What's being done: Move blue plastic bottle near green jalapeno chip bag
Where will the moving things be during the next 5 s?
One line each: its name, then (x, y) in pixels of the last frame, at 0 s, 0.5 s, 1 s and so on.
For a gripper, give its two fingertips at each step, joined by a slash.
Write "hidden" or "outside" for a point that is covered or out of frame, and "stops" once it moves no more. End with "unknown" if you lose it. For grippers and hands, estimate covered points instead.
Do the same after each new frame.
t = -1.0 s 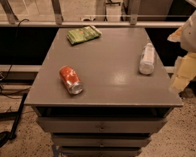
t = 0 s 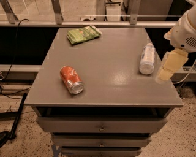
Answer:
clear plastic bottle with blue label: (147, 59) (147, 59) (147, 59) (147, 59) (147, 59) (147, 59) (148, 58) (146, 55) (145, 47) (143, 46) (138, 41)
robot gripper with yellow fingers: (159, 81)/(164, 37) (147, 72)/(163, 39) (144, 67)/(164, 40) (141, 62)/(165, 43) (137, 61)/(162, 48) (138, 61)/(160, 52) (138, 60)/(157, 56) (138, 58)/(154, 55) (137, 50)/(151, 47) (135, 49)/(150, 45) (131, 43)/(145, 40)

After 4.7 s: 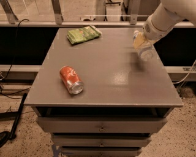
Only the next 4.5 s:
clear plastic bottle with blue label: (143, 46) (136, 38) (128, 33) (120, 31) (113, 33) (108, 36) (107, 37) (105, 37) (104, 37) (103, 38)
robot gripper with yellow fingers: (135, 48)/(149, 45) (129, 41)/(143, 37) (122, 35)/(135, 33) (114, 33)/(127, 31) (107, 35)/(120, 33) (102, 37)/(115, 36) (101, 38)/(113, 37) (97, 38)/(112, 38) (93, 35)/(116, 37) (92, 32)/(121, 35)

